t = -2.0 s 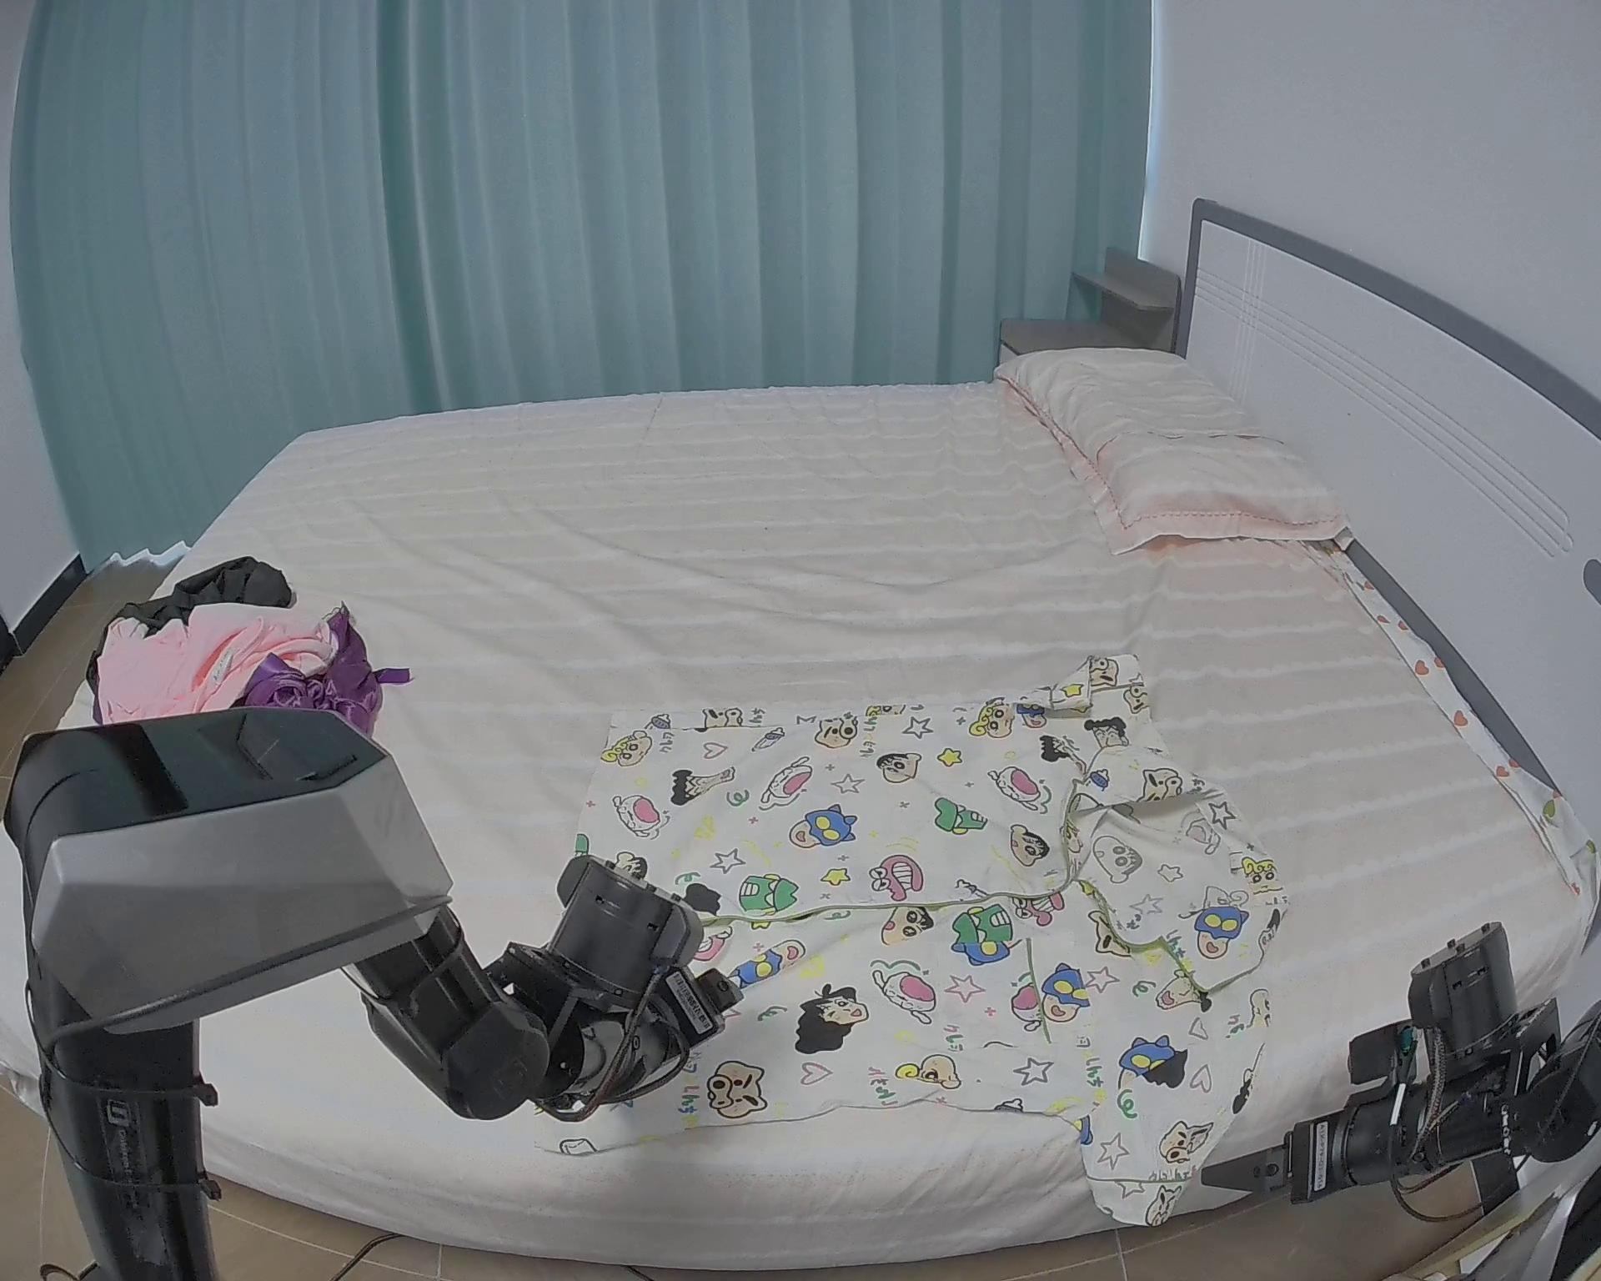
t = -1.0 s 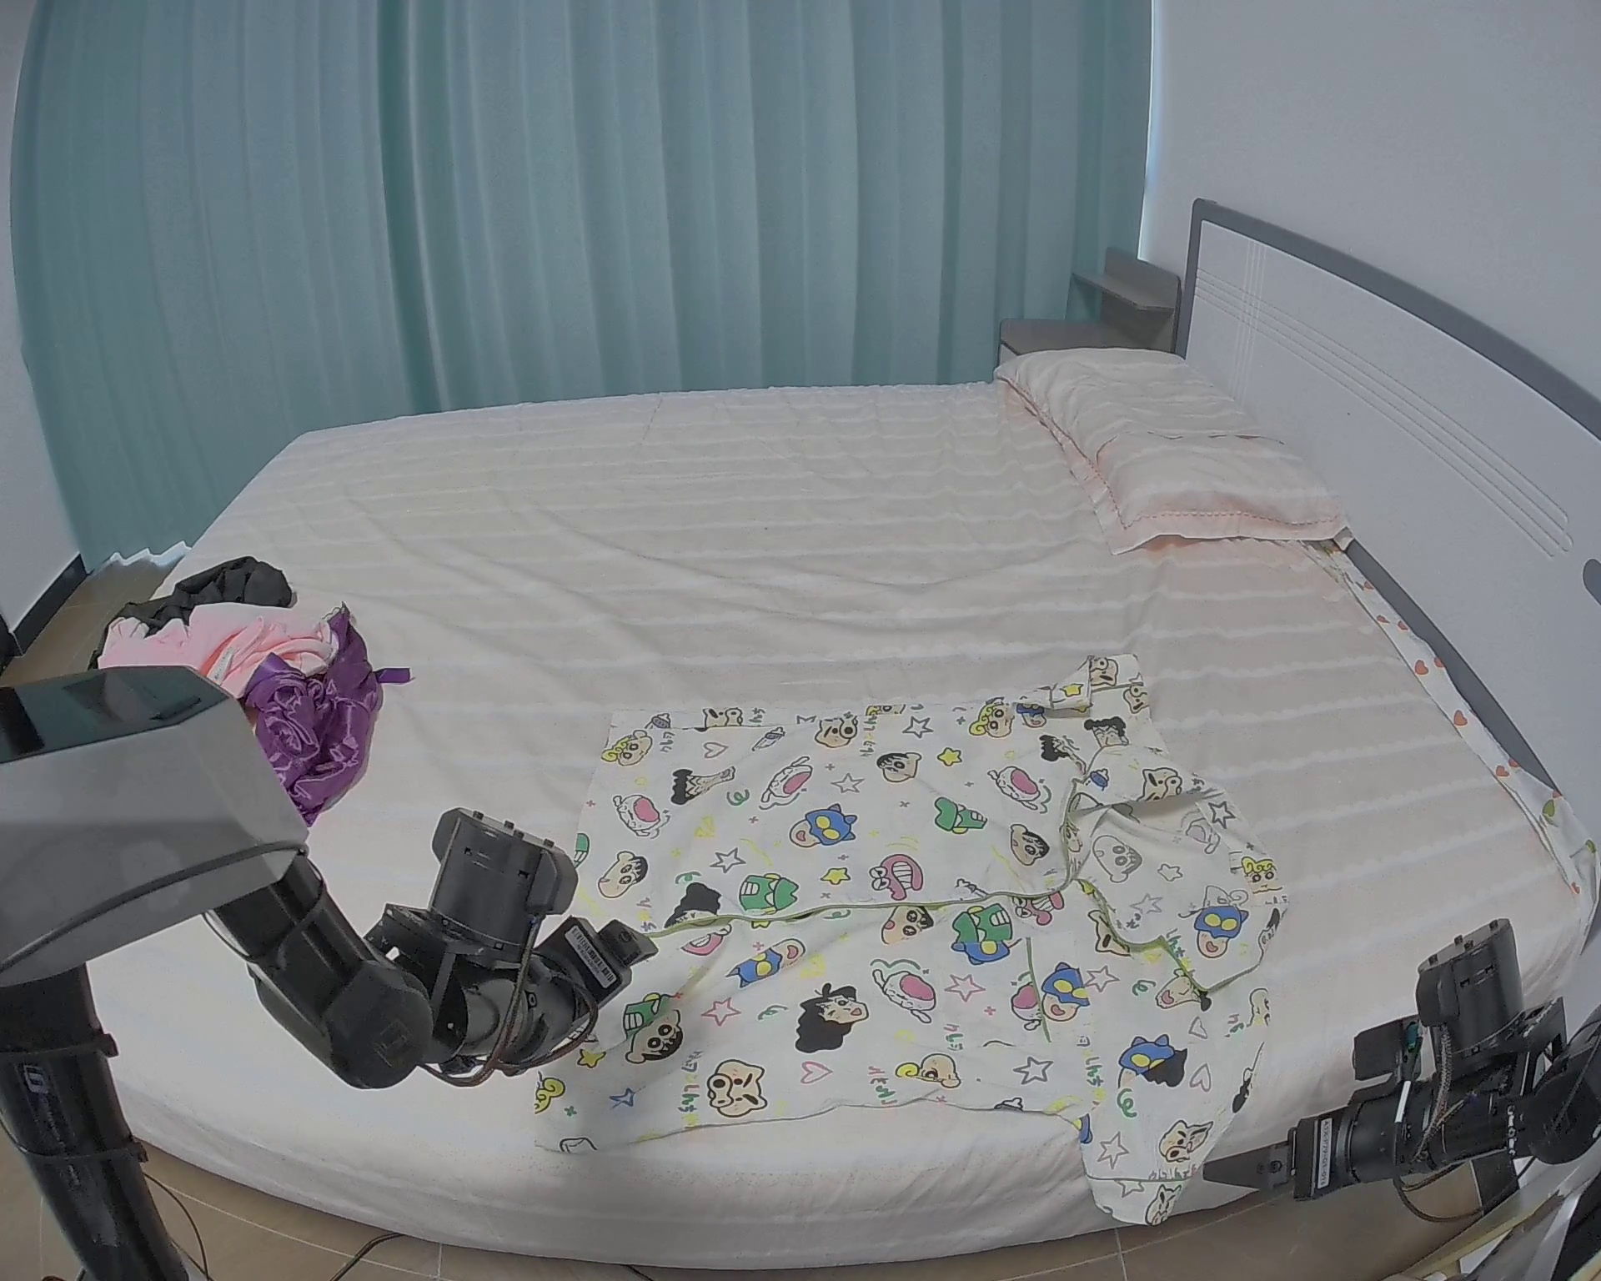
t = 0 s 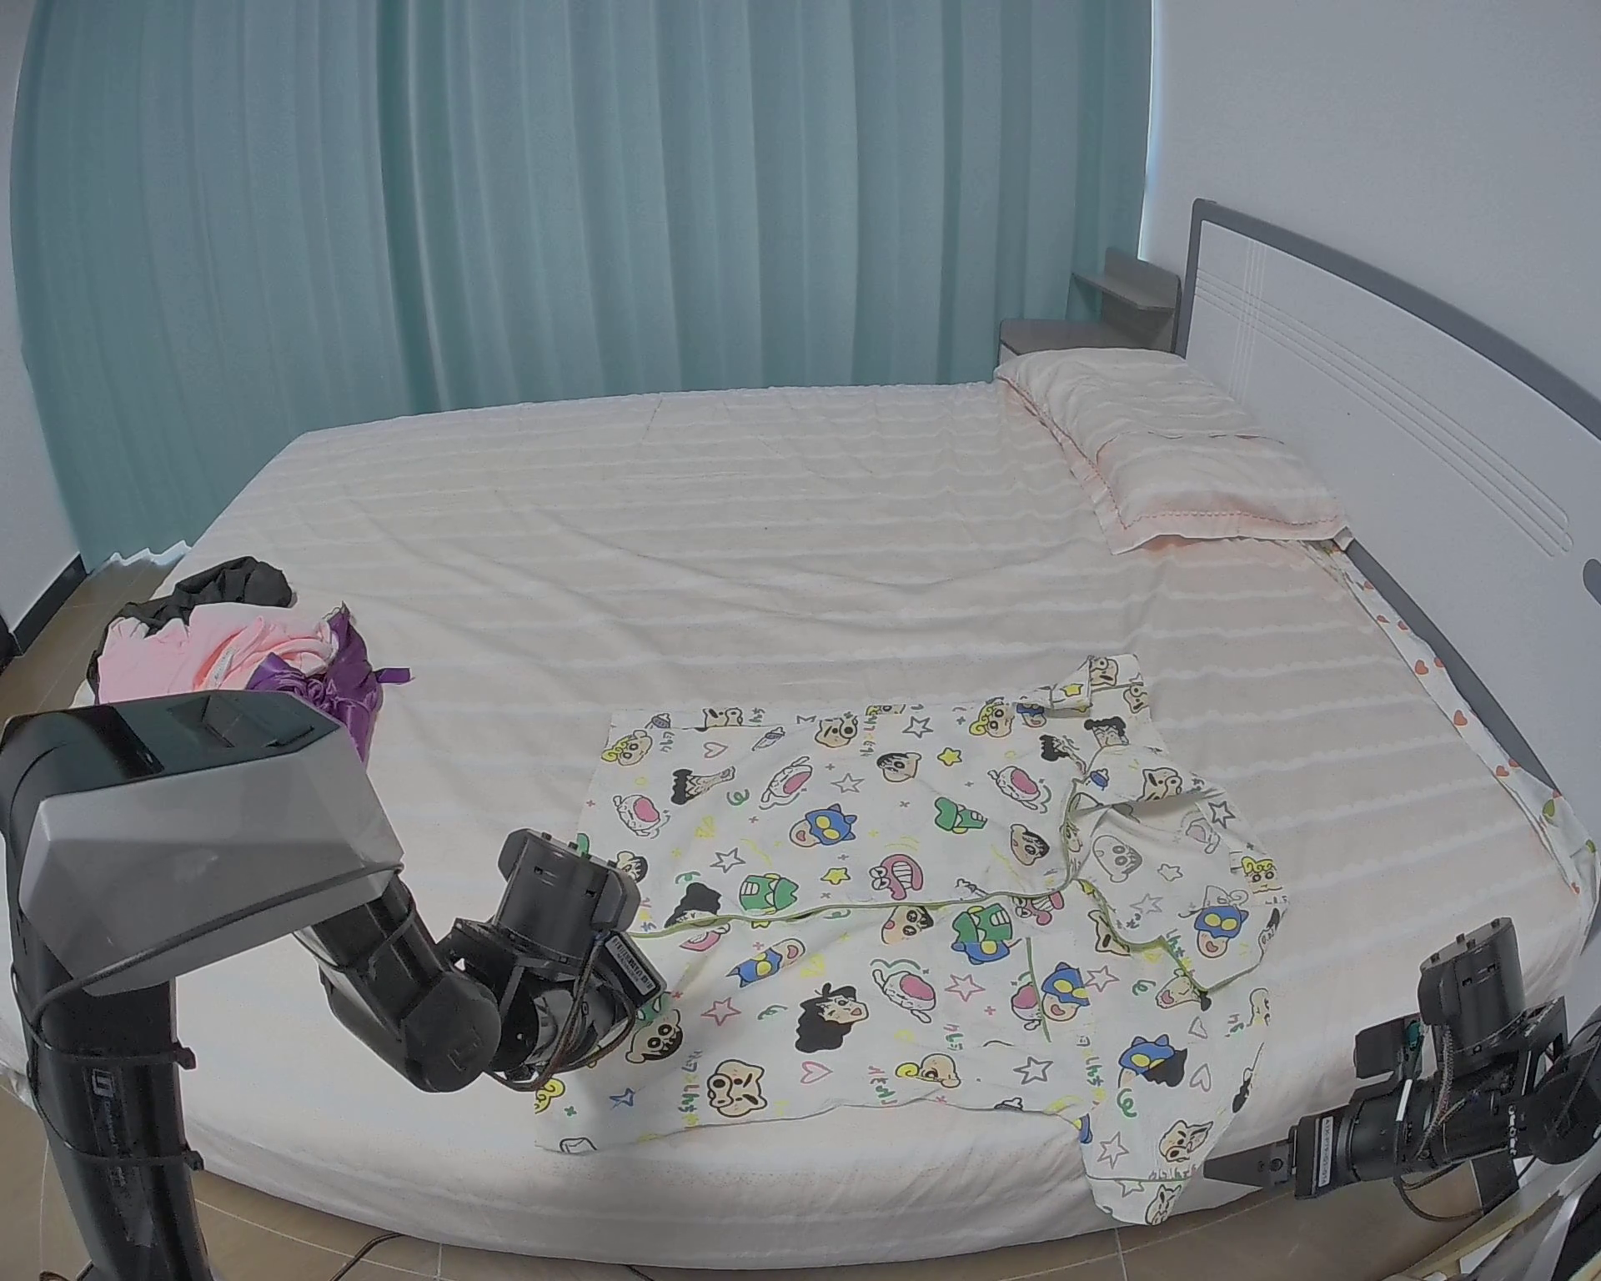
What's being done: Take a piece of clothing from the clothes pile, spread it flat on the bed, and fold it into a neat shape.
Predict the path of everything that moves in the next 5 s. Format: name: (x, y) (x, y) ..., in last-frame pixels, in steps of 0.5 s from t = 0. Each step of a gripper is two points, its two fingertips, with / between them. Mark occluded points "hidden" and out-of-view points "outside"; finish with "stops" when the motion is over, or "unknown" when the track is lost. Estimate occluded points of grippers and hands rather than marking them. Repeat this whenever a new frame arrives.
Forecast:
white cartoon-print pajama shirt: (916, 923) (916, 923) (916, 922) (915, 920) (913, 918) (913, 918) (914, 931) (907, 961) (886, 986) (866, 1011) (853, 1026)
robot's left gripper: (613, 1000)/(623, 993) (583, 956)/(587, 953) (558, 916)/(563, 913) (555, 901)/(559, 898) (549, 890)/(553, 887) (469, 921)/(554, 859) (448, 947)/(519, 857) (462, 958)/(526, 861) (488, 984)/(557, 891) stops
robot's right gripper: (1209, 1165)/(1301, 1139) (1211, 1161)/(1302, 1135) (1212, 1158)/(1304, 1132) (1212, 1157)/(1304, 1131) (1212, 1157)/(1304, 1130) (1218, 1145)/(1309, 1122) (1215, 1128)/(1305, 1110) (1201, 1082)/(1292, 1072) (1155, 970)/(1243, 991) (1061, 837)/(1149, 896) (965, 756)/(1052, 823)

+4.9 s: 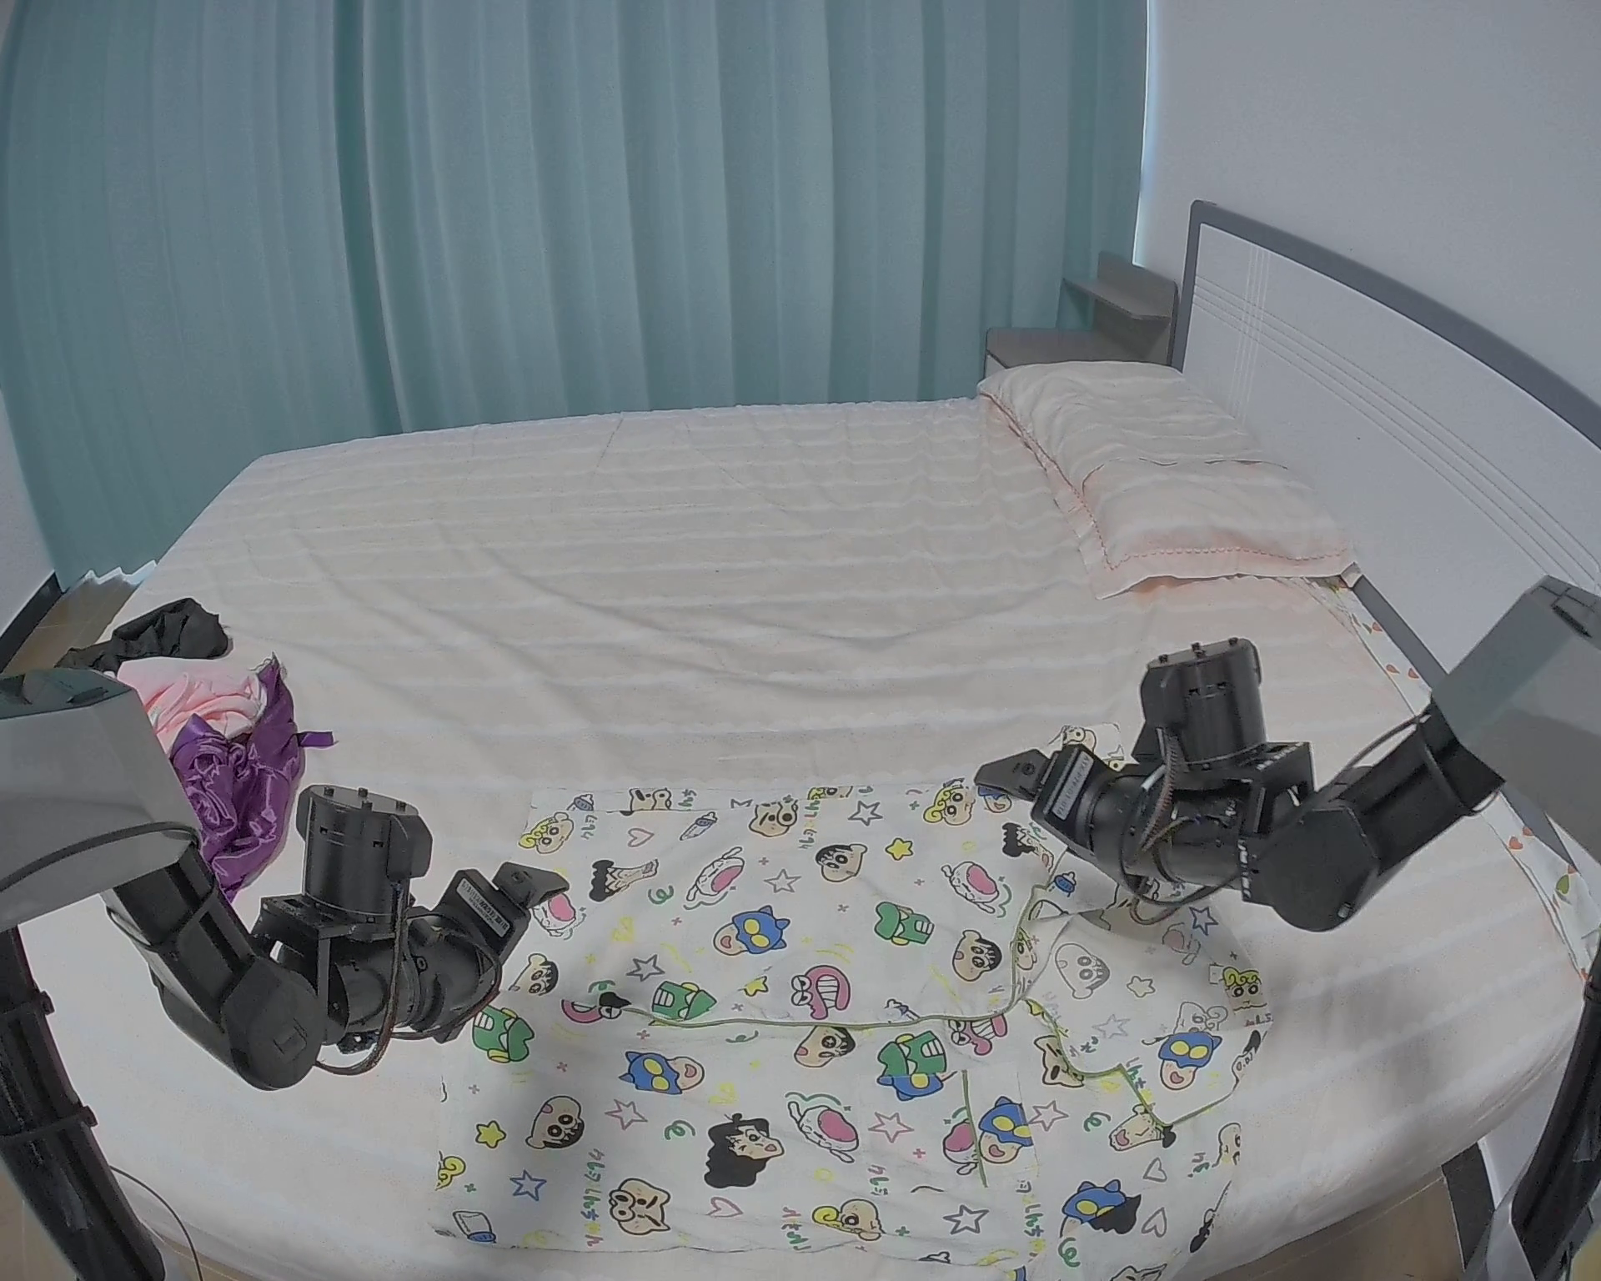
white cartoon-print pajama shirt: (853, 1026) (853, 1026) (853, 1026) (853, 1026) (853, 1025) (853, 1023) (853, 969) (854, 930) (856, 896) stops
robot's left gripper: (495, 990)/(560, 894) (494, 999)/(559, 904) (489, 1001)/(555, 907) (490, 1004)/(555, 910) (491, 1001)/(555, 907) (492, 997)/(555, 903) (489, 1020)/(561, 935) (474, 1107)/(567, 1044) (465, 1158)/(569, 1107) (478, 1105)/(570, 1040) (497, 1045)/(503, 1040)
robot's right gripper: (976, 768)/(1063, 834) (953, 753)/(1035, 816) (970, 716)/(1043, 779) (964, 728)/(1029, 793) (944, 644)/(1006, 714) (975, 621)/(1042, 688) (1031, 737)/(1112, 788) (1130, 913)/(1211, 964) (1160, 967)/(1234, 1021) (1150, 979)/(1224, 1032) (1147, 992)/(1224, 1040)

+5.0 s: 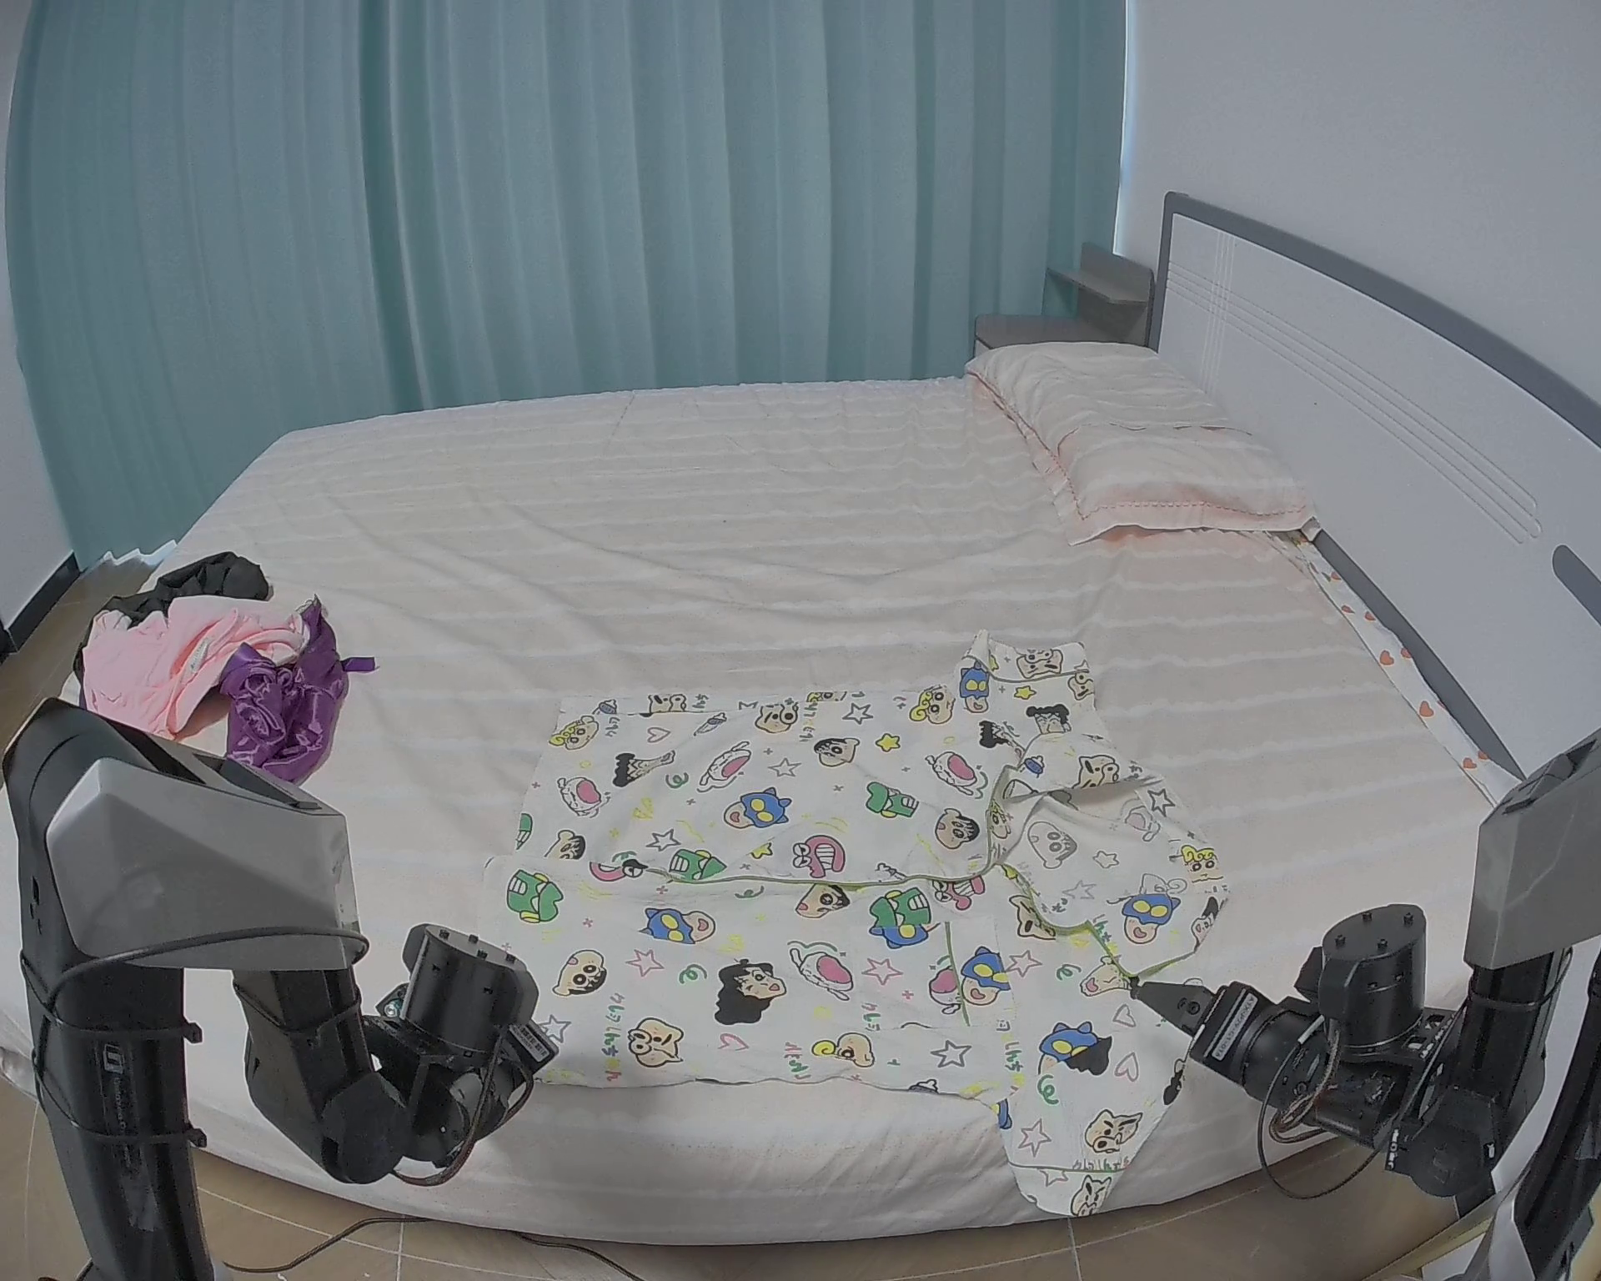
white cartoon-print pajama shirt: (856, 896) (859, 888) (860, 878) (858, 866) (858, 863) (858, 863) (858, 863) (858, 863) (857, 874) (856, 885) (856, 896)
robot's left gripper: (497, 1045)/(503, 1040) (474, 977)/(478, 972) (466, 964)/(470, 959) (457, 951)/(461, 947) (473, 959)/(477, 955) (475, 967)/(479, 963) (472, 968)/(476, 964) (471, 965)/(475, 961) (473, 966)/(477, 962) (461, 982)/(466, 978) (452, 1054)/(459, 1053)
robot's right gripper: (1147, 992)/(1224, 1040) (1135, 1014)/(1221, 1027) (1109, 1017)/(1177, 1022) (1175, 918)/(1178, 919) (1154, 892)/(1217, 912) (1181, 986)/(1249, 1011) (1107, 1082)/(1181, 1091) (1058, 1082)/(1135, 1085) (1120, 1103)/(1123, 1103) (1166, 1130)/(1169, 1130) (1208, 1163)/(1212, 1163)

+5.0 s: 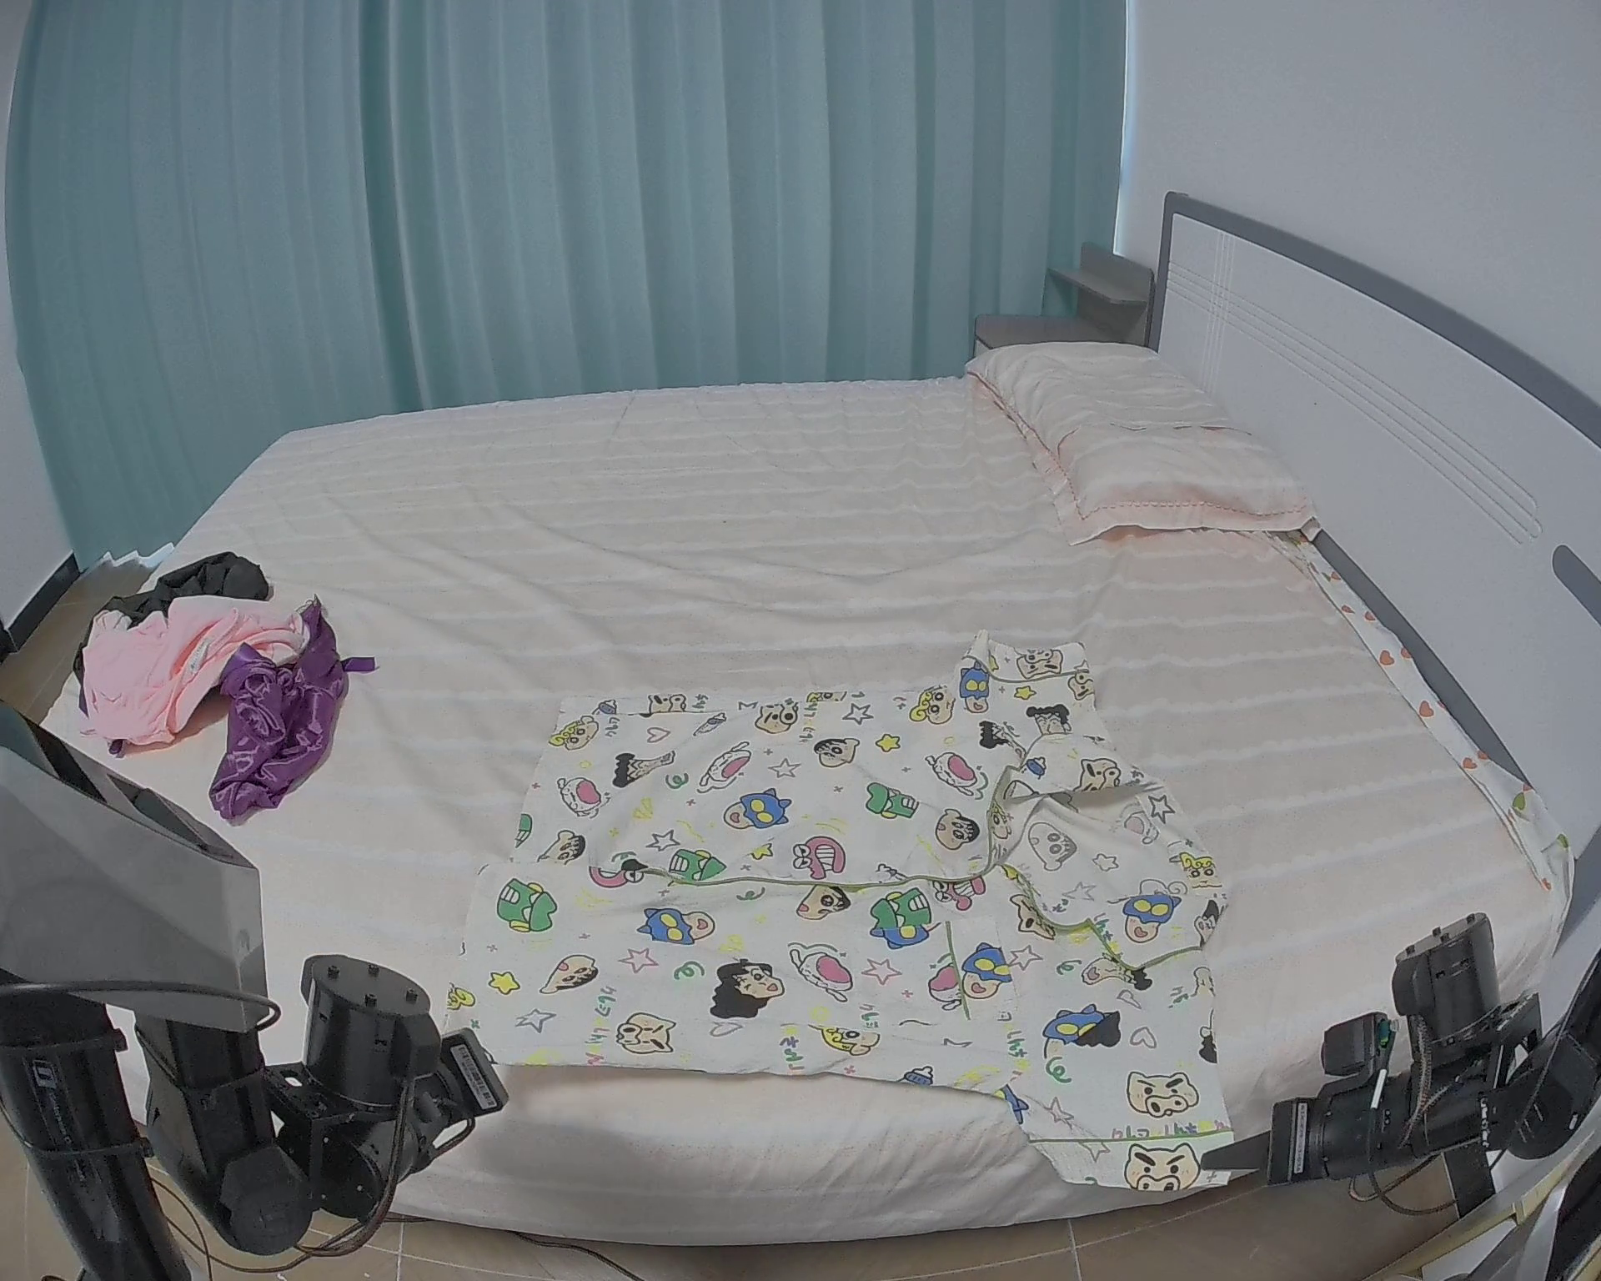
white cartoon-print pajama shirt: (856, 896) (858, 899) (861, 902) (863, 906) (864, 906) (865, 906) (866, 906) (866, 913) (867, 921) stops
robot's left gripper: (452, 1054)/(459, 1053) (455, 1116)/(463, 1115) (434, 1105)/(519, 1099) (453, 1058)/(559, 1052) (482, 1070)/(585, 1066) (521, 1078)/(528, 1078) (507, 1093)/(514, 1093) (490, 1125)/(496, 1126) (486, 1107)/(493, 1108) (453, 1117)/(554, 1123) (484, 1117)/(516, 1117)
robot's right gripper: (1208, 1163)/(1212, 1163) (1228, 1186)/(1231, 1185) (1227, 1183)/(1231, 1182) (1222, 1169)/(1225, 1168) (1218, 1148)/(1221, 1147) (1228, 1145)/(1231, 1145) (1237, 1169)/(1240, 1168) (1255, 1235)/(1258, 1234) (1257, 1198)/(1260, 1197) stops

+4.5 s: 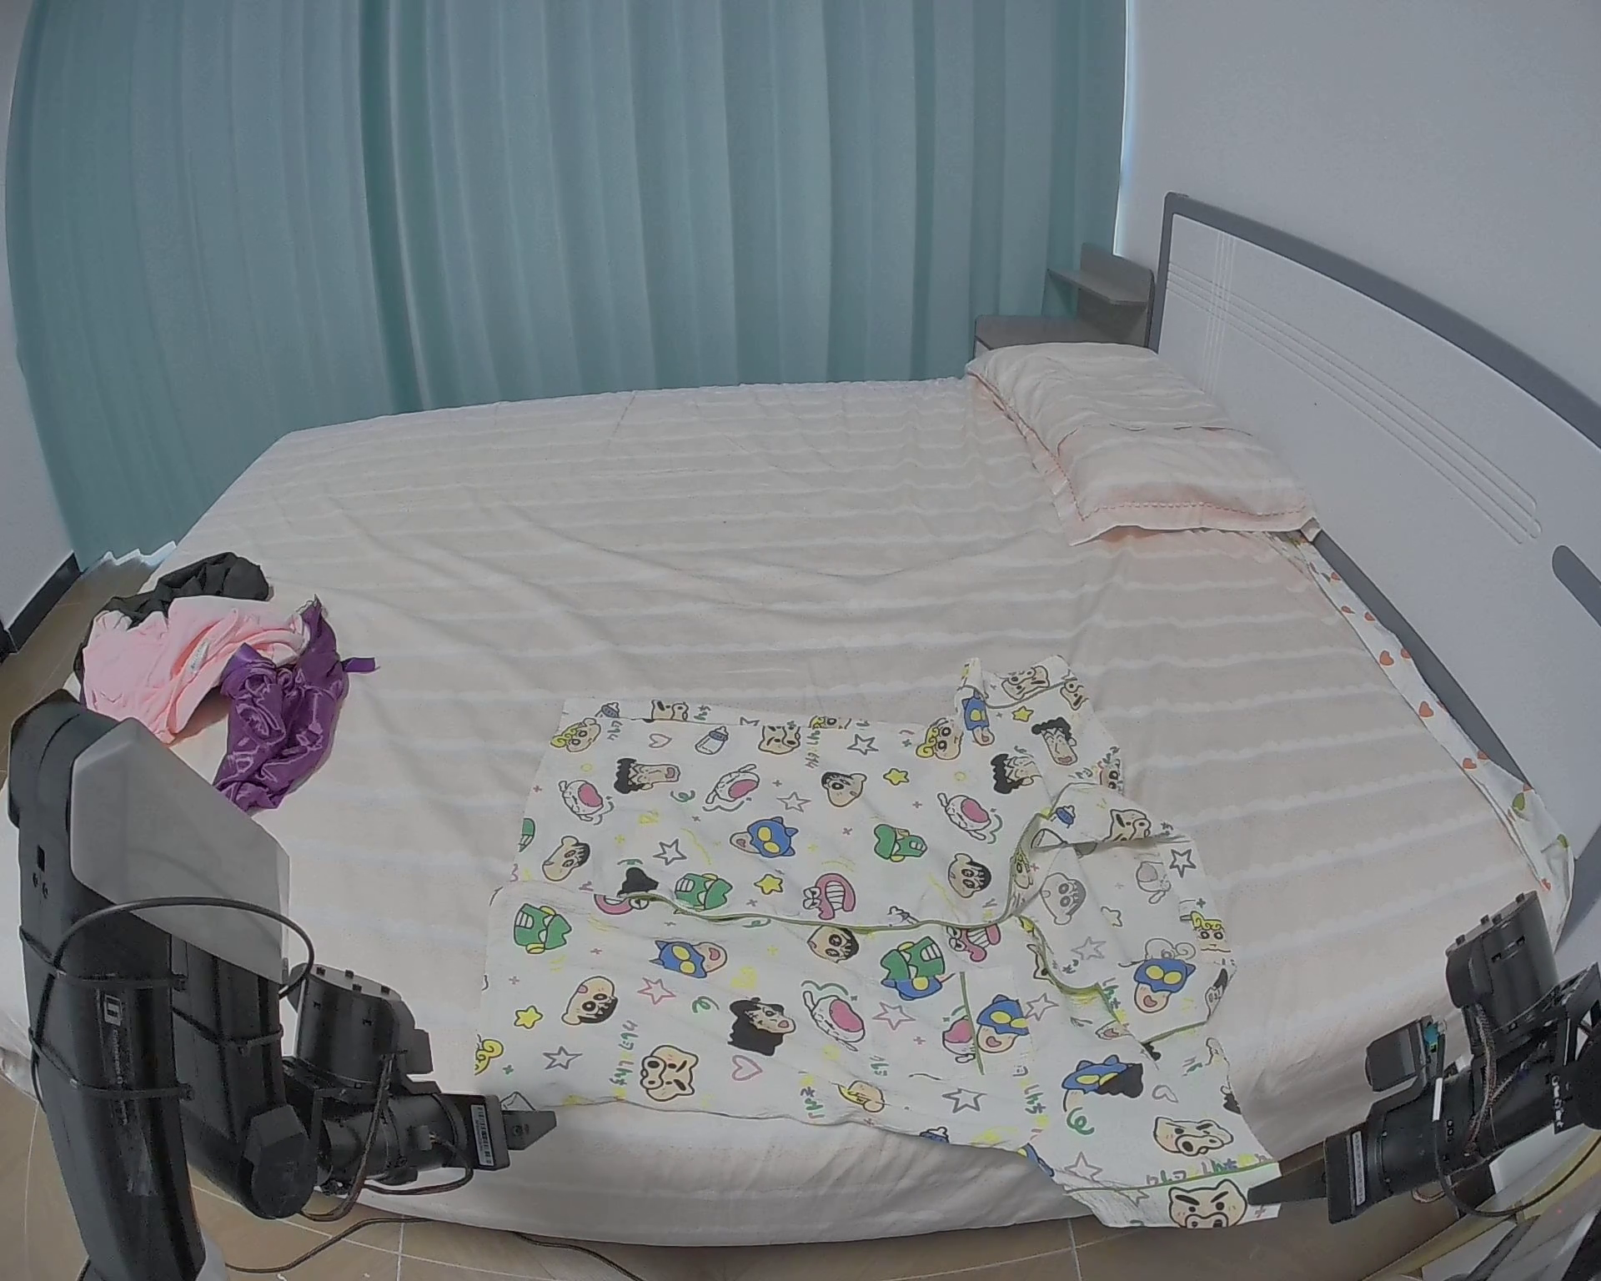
robot's left gripper: (453, 1117)/(554, 1123) (484, 1117)/(516, 1117) (485, 1120)/(490, 1120) (484, 1137)/(490, 1137) (495, 1060)/(500, 1060) (459, 1087)/(541, 1089) (477, 1078)/(556, 1078) (514, 1073)/(521, 1073) (497, 1063)/(504, 1062) (460, 1076)/(467, 1075) (445, 1118)/(452, 1118)
robot's right gripper: (1251, 1194)/(1255, 1193) (1249, 1197)/(1252, 1195) (1250, 1198)/(1254, 1197) (1254, 1204)/(1257, 1202) (1250, 1104)/(1253, 1103) (1245, 1084)/(1248, 1083) (1241, 1089)/(1244, 1089) (1241, 1088)/(1244, 1088) (1251, 1045)/(1254, 1045) (1272, 1102)/(1275, 1101) (1283, 1170)/(1286, 1168)

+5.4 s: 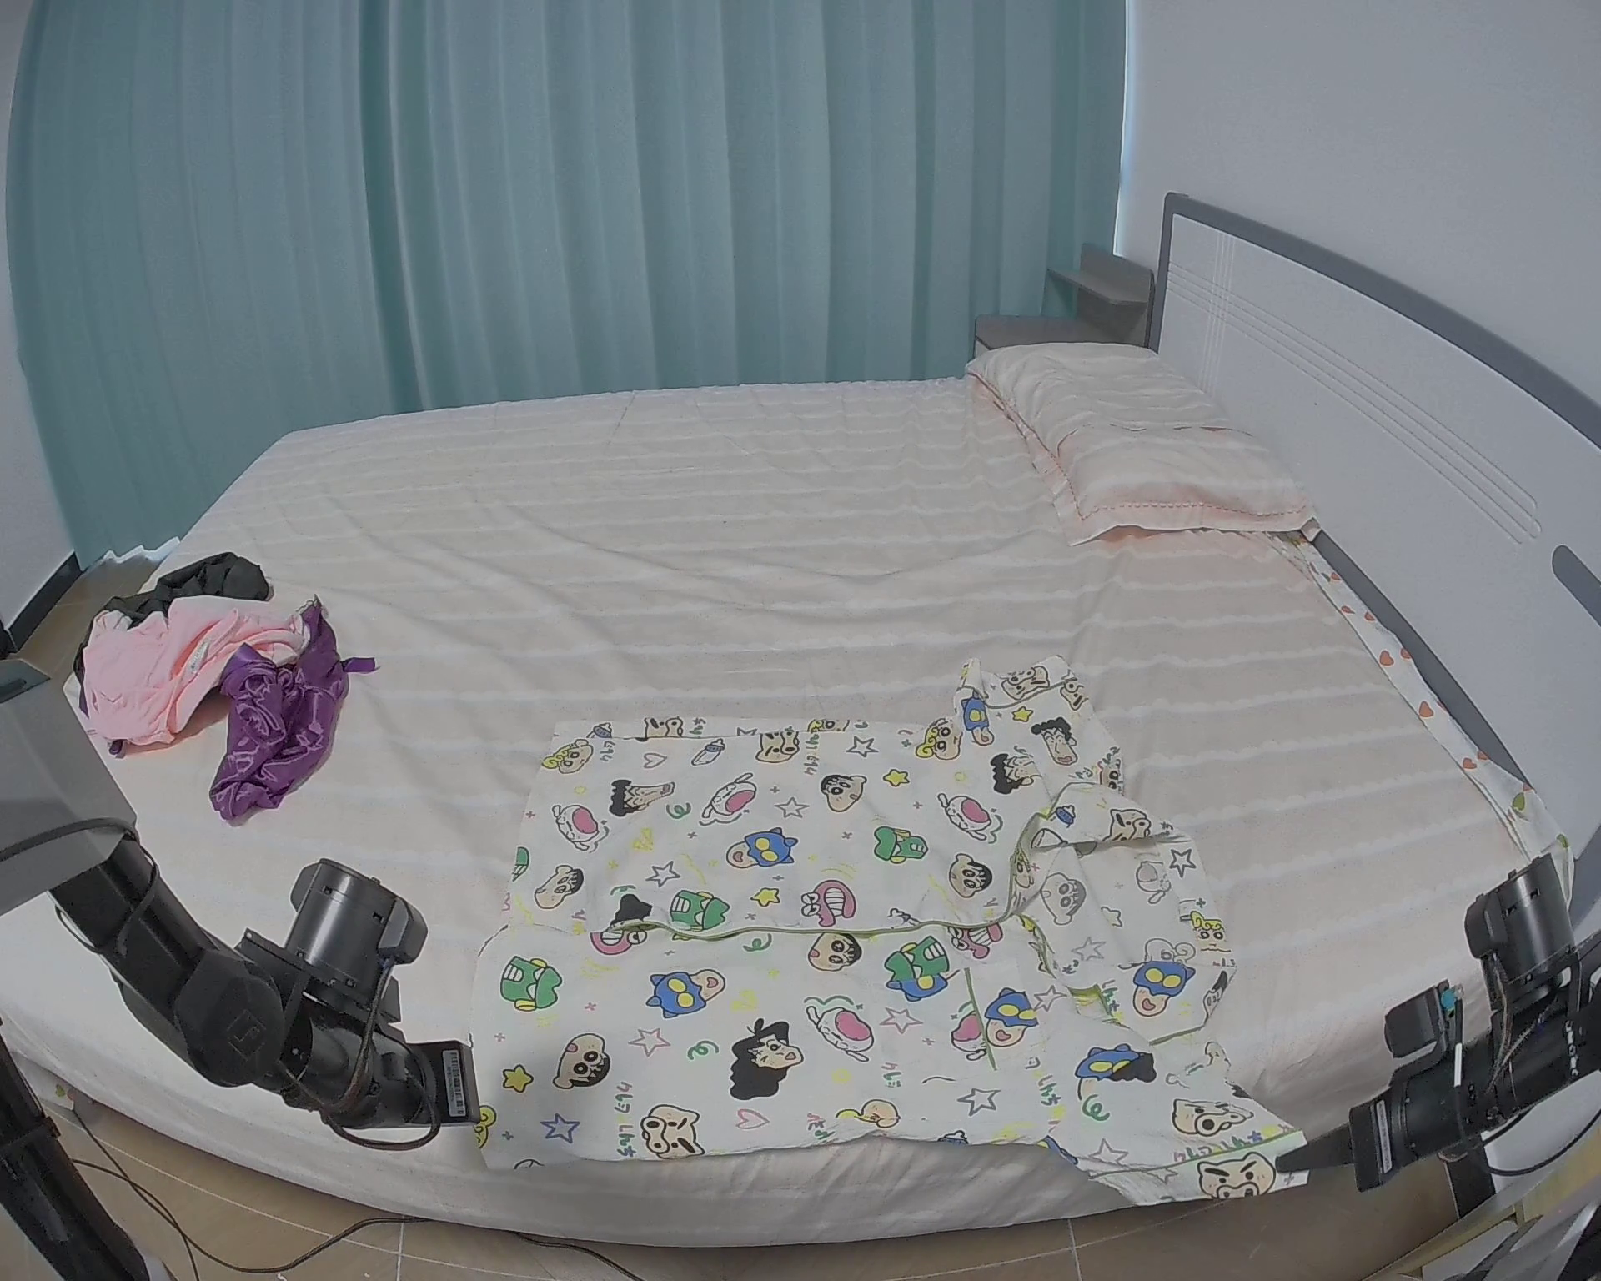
white cartoon-print pajama shirt: (873, 943) (869, 940) (861, 925) (853, 908) stops
robot's left gripper: (451, 1103)/(458, 1102) (433, 1109)/(532, 1118) (465, 1113)/(580, 1130) (586, 1095)/(713, 1135) (657, 1058)/(788, 1116) (671, 1053)/(799, 1108) (608, 1035)/(733, 1094) (514, 1067)/(636, 1130) (457, 1073)/(577, 1141) (485, 1098)/(533, 1127) (507, 1101)/(512, 1104)
robot's right gripper: (1280, 1154)/(1283, 1152) (1273, 1133)/(1276, 1132) (1261, 994)/(1263, 994) (1272, 907)/(1275, 908) (1278, 883)/(1280, 884) (1278, 872)/(1280, 873) (1282, 871)/(1285, 872) (1287, 874)/(1289, 876) (1290, 878)/(1293, 879) (1291, 884)/(1293, 886) (1293, 903)/(1295, 904)

